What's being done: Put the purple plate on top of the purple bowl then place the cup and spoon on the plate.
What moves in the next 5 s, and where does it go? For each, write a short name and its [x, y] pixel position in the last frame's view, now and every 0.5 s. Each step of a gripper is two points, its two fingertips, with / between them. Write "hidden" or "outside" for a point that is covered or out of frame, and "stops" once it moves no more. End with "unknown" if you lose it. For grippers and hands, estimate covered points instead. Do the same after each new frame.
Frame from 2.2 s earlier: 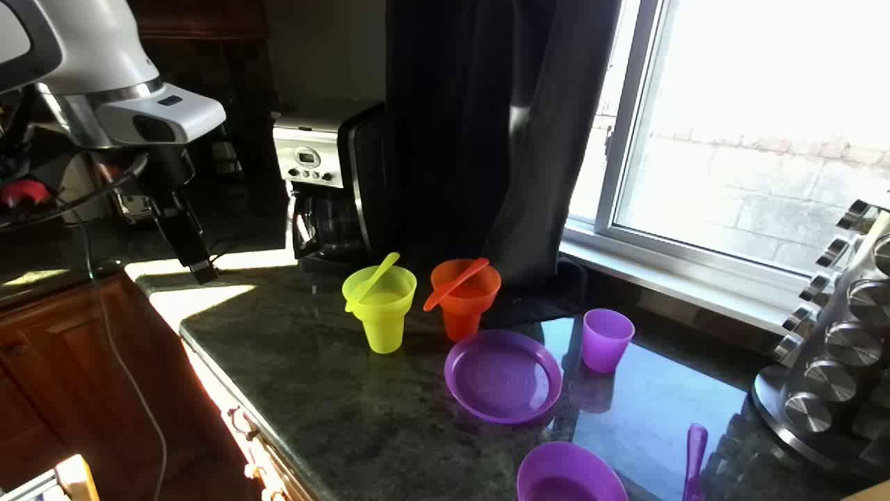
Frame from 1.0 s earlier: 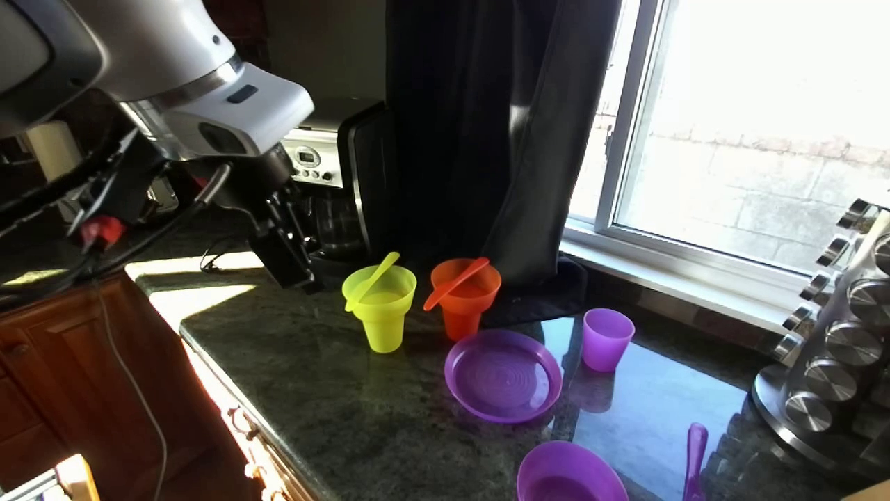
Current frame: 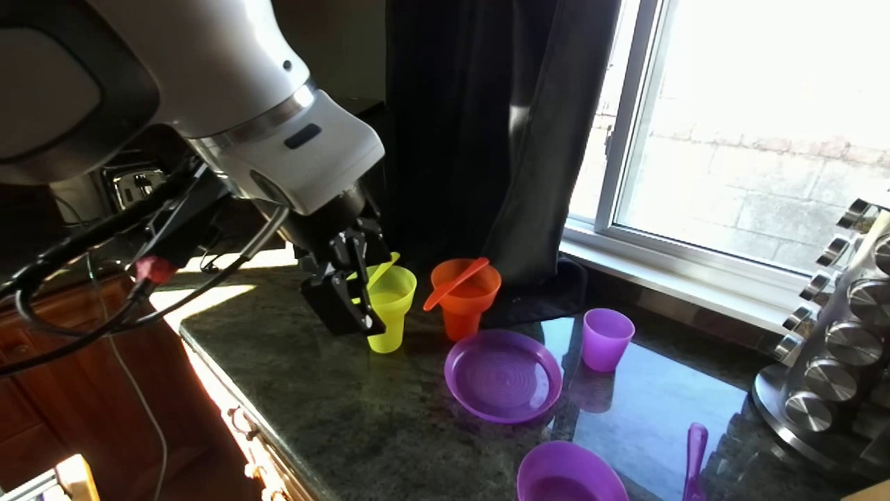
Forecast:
purple plate: [503, 376] [503, 376] [503, 376] [503, 376] [503, 376] [503, 376] [503, 376] [505, 374] [514, 367] [533, 364] [546, 381]
gripper: [379, 331]/[384, 266] [462, 351]/[460, 289] [495, 383]/[483, 327] [502, 409]/[491, 354] [504, 418]/[497, 365] [502, 428]/[497, 376] [503, 433]/[500, 384] [501, 430]/[500, 407] [511, 413]/[511, 409] [533, 406]/[533, 404] [552, 425]/[551, 422]

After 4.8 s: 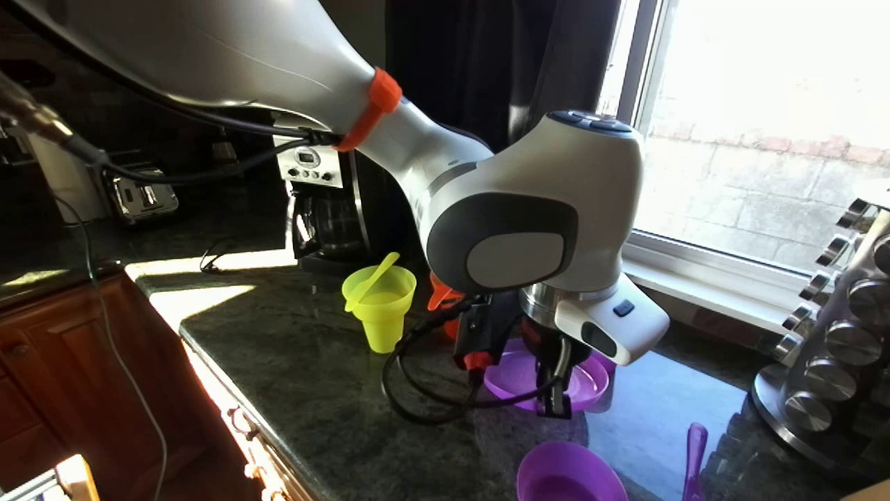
purple plate: [547, 366] [544, 404] [542, 437] hidden hidden [570, 467] [575, 464] [580, 462] stops
gripper: [544, 414]/[544, 412] [559, 452]/[558, 448] outside outside outside outside outside outside outside outside outside/[632, 499]

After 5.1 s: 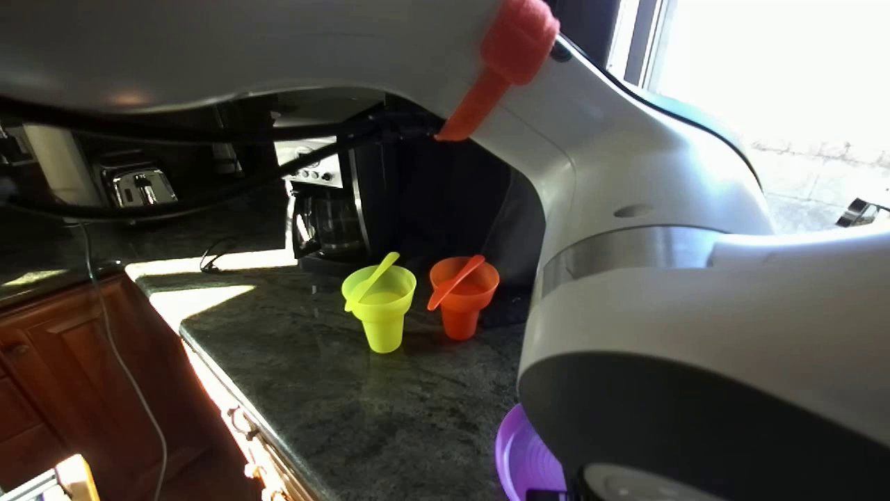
purple cup: hidden hidden hidden [605, 340] [605, 340] [605, 340] [605, 340] [605, 340] [611, 340] [626, 340] [627, 338]
gripper: outside/[629, 480] [639, 493]/[611, 399] [640, 379]/[606, 313] [642, 374]/[607, 310] [658, 343]/[615, 291] [660, 344]/[613, 303] [658, 359]/[613, 320] [646, 365]/[613, 337] [634, 360]/[627, 354] [647, 356]/[644, 355] [672, 351]/[669, 348]

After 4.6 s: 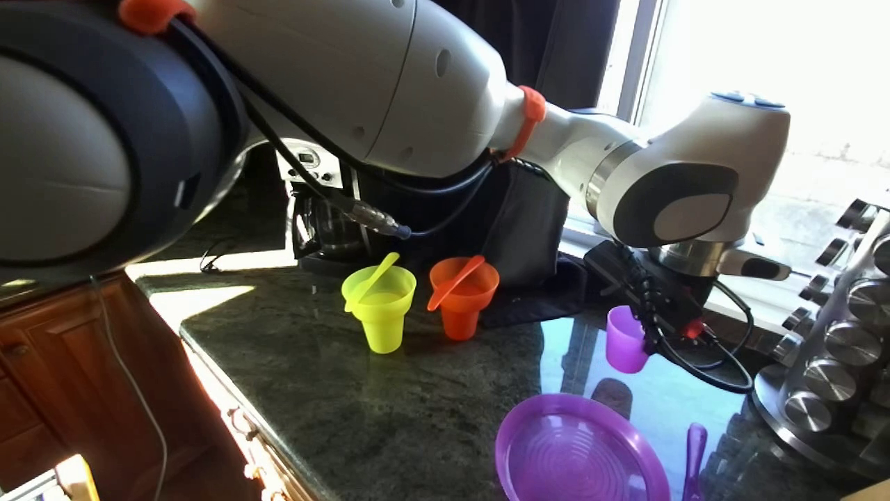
purple cup: [630, 338] [626, 338] [619, 348] [604, 383] [584, 415] [554, 437] [548, 455] [550, 469] [551, 478] [546, 468] [544, 447]
gripper: [651, 354]/[649, 352] [672, 352]/[669, 350] [639, 363]/[637, 360] [641, 404]/[638, 401] [623, 441]/[619, 438] [589, 455]/[585, 452] [586, 471]/[582, 468] [592, 491]/[587, 488] outside [590, 497]/[586, 494] [577, 460]/[573, 458]

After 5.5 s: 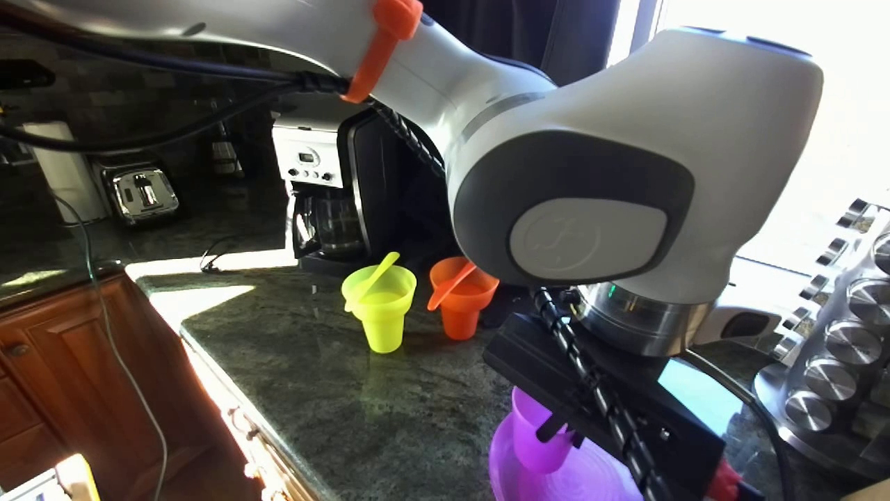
gripper: [577, 442]/[574, 440] [581, 442]/[578, 440] [590, 448]/[570, 432] [633, 456]/[567, 406] [681, 427]/[609, 358] [706, 412]/[642, 349] [748, 428]/[670, 369] [751, 427]/[664, 378] [761, 443]/[667, 408] [742, 445]/[656, 415] [745, 451]/[661, 415]

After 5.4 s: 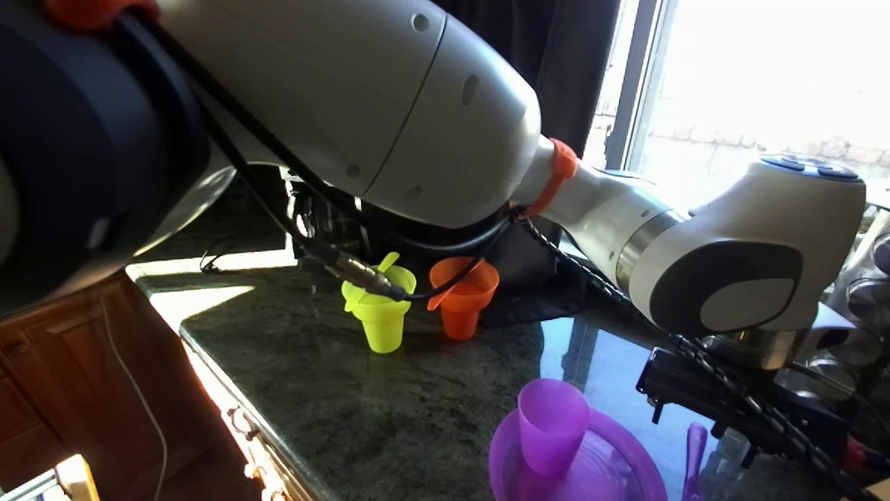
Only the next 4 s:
purple spoon: [694, 472] [694, 472] [694, 472] [694, 472] [686, 471] [689, 458] [710, 432] [703, 428] [676, 438]
gripper: [742, 462]/[660, 423] [733, 474]/[660, 434] [717, 473]/[666, 446] [726, 475]/[662, 441] [691, 464]/[672, 453] [691, 460]/[677, 452] [721, 423]/[705, 417] [725, 401]/[708, 395] [690, 410]/[673, 404]

